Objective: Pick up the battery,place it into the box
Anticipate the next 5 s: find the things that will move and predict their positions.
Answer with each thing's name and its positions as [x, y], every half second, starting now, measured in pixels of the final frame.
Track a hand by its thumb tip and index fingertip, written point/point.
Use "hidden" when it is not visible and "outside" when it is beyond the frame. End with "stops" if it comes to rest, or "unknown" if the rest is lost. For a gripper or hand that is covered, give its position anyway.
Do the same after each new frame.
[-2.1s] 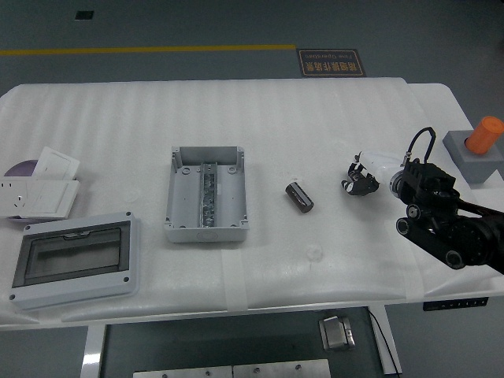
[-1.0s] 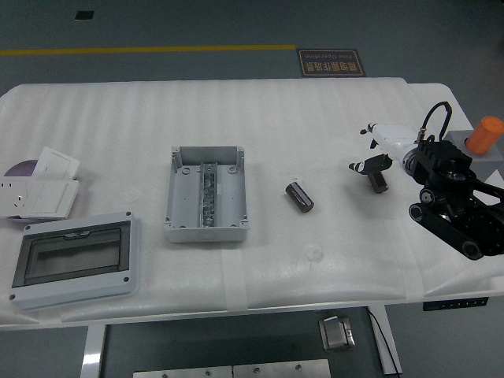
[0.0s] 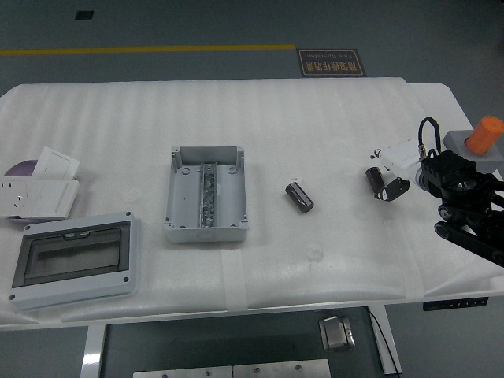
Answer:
dark cylindrical battery: [376, 180] [376, 181] [376, 181] [371, 172] [304, 143] [246, 161] [214, 209] [208, 218] stops
white five-fingered robot hand: [376, 196]/[372, 157] [379, 198]/[373, 159] [374, 195]/[372, 166] [368, 186]/[367, 158] [299, 158]/[303, 126] [239, 174]/[242, 134] [205, 217]/[206, 167] [254, 191]/[256, 139] [306, 199]/[284, 149] [310, 204]/[281, 161] [311, 210]/[285, 167]

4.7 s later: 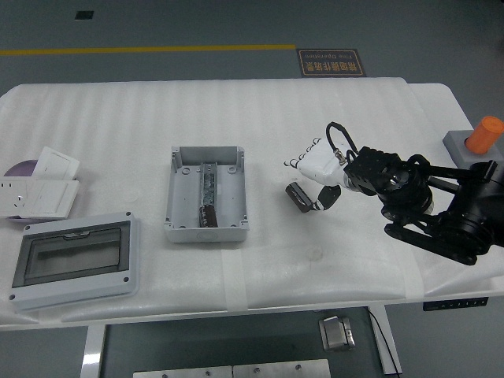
white five-fingered robot hand: [311, 207]/[284, 163] [312, 213]/[286, 170] [312, 209]/[295, 181] [312, 205]/[302, 188] [315, 202]/[304, 185] [314, 207]/[292, 174] [311, 211]/[282, 169] [310, 214]/[283, 175] [307, 213]/[285, 180] stops

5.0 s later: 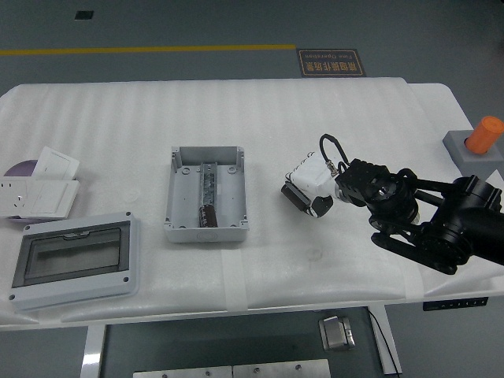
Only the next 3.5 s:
dark cylindrical battery: [297, 197] [268, 169] [214, 164] [220, 198] [225, 205] stops
white five-fingered robot hand: [307, 211]/[286, 181] [276, 186]/[260, 154] [218, 184]/[209, 145] [215, 211]/[216, 158] [238, 186]/[244, 132] [306, 149]/[329, 105] [367, 121]/[402, 87] [403, 110]/[444, 80]

